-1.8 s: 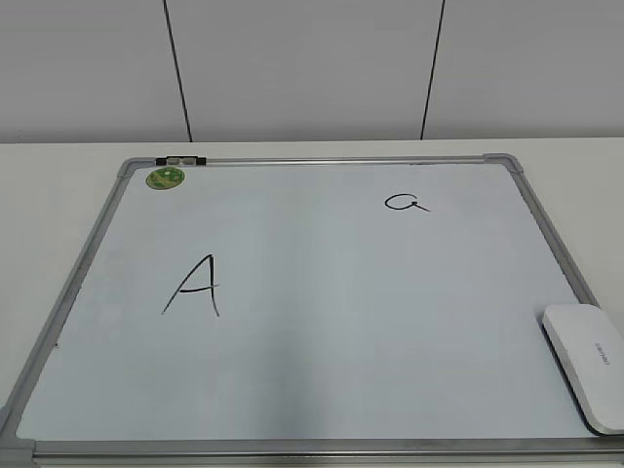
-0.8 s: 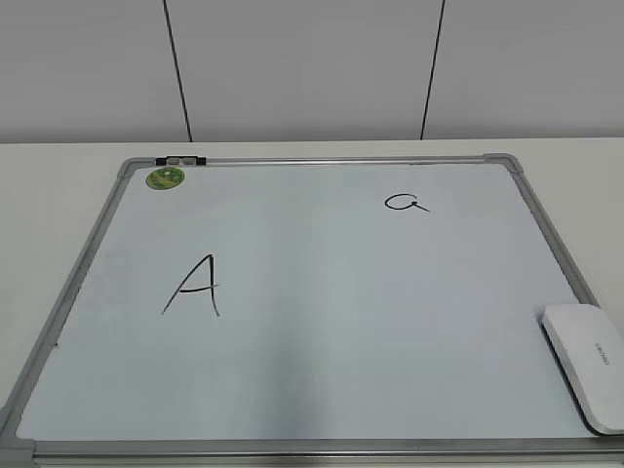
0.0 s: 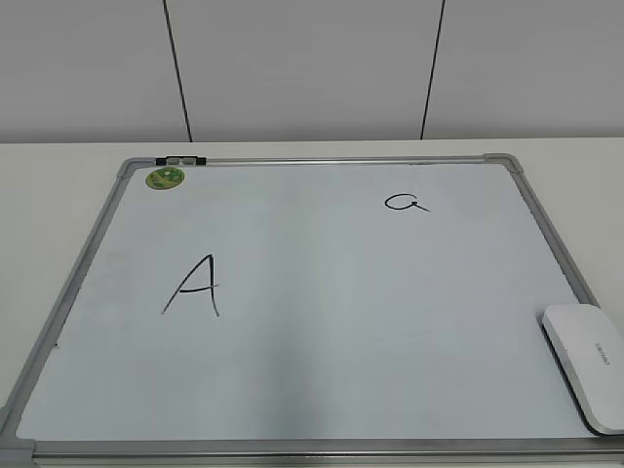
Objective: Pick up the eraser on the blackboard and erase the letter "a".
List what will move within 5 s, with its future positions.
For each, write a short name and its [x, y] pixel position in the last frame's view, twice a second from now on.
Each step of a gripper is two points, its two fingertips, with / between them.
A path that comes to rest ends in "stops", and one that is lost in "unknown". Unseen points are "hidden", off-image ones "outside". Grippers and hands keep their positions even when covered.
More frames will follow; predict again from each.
robot's left gripper: outside outside outside [25, 218]/[78, 220] [58, 232]/[102, 228] [76, 247]/[108, 241] [90, 247]/[109, 242] [95, 249]/[110, 244] [100, 248]/[104, 247] stops

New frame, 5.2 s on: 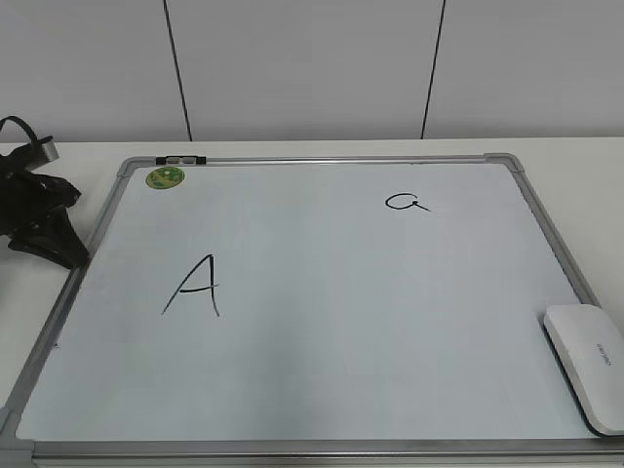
white eraser: [597, 367] [597, 367] [597, 367] [597, 367] [597, 367] [597, 367] [597, 367] [607, 330] [601, 234] [499, 197] [457, 195]
robot's right gripper: outside outside outside [620, 356]/outside [587, 361]/outside [565, 368]/outside [566, 378]/[617, 375] [578, 355]/outside [570, 246]/outside [473, 196]/[516, 191] [423, 190]/[459, 185]

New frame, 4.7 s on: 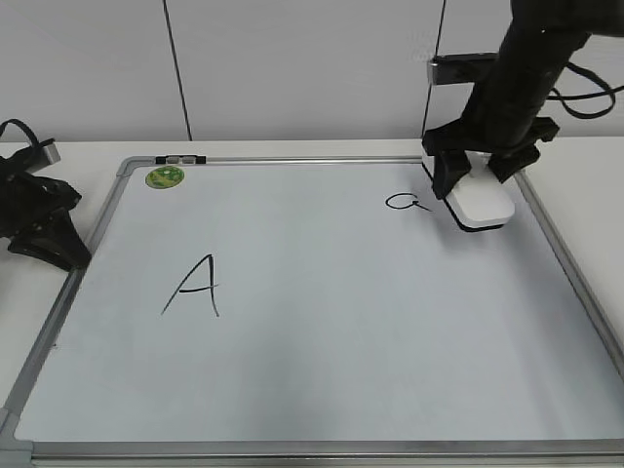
white eraser: [468, 189] [448, 200] [440, 203] [438, 200] [408, 207] [416, 206] [431, 203] [457, 193] [494, 151] [539, 200] [550, 245]
robot's right gripper: [443, 193]/[482, 188] [419, 202]/[453, 196] [419, 209]/[453, 203] [418, 207]/[451, 200] [386, 216]/[418, 206] [379, 219]/[411, 207] [407, 214]/[440, 204] [440, 204]/[475, 194] [458, 128]/[497, 119] [532, 222]/[577, 216] [520, 246]/[563, 243]

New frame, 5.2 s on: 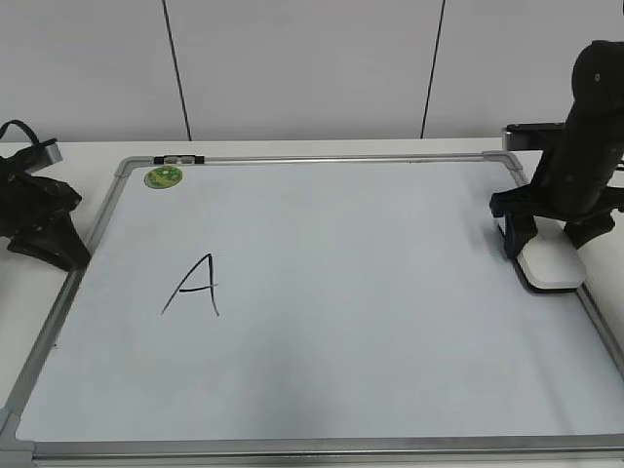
robot's left gripper: [92, 255]/[99, 253] [92, 255]/[99, 253] [92, 255]/[100, 253] [79, 236]/[102, 231] [59, 163]/[84, 157] [27, 73]/[59, 72] outside outside outside outside outside
robot's right gripper: [513, 253]/[557, 251] [511, 252]/[555, 251] [515, 249]/[568, 246] [526, 233]/[579, 228] [541, 200]/[595, 196] [563, 131]/[622, 128] outside outside outside outside outside

